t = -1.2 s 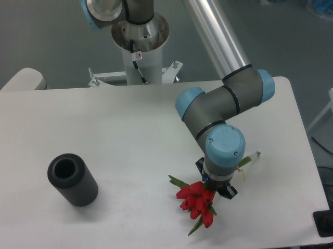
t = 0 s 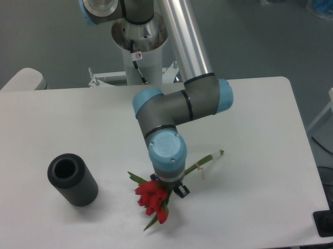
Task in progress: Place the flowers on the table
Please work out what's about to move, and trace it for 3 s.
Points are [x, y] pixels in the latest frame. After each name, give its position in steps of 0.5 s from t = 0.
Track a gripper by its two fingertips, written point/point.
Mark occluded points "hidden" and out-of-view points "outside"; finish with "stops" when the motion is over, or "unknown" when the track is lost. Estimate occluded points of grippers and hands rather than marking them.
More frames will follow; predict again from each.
red tulip bouquet: [169, 187] [157, 186] [148, 184] stops
gripper: [171, 186]/[170, 184] [155, 179]/[152, 176] [162, 189]/[144, 168] [173, 191]/[153, 170] [202, 194]/[183, 171] [221, 199]/[203, 175] [226, 199]/[208, 175]

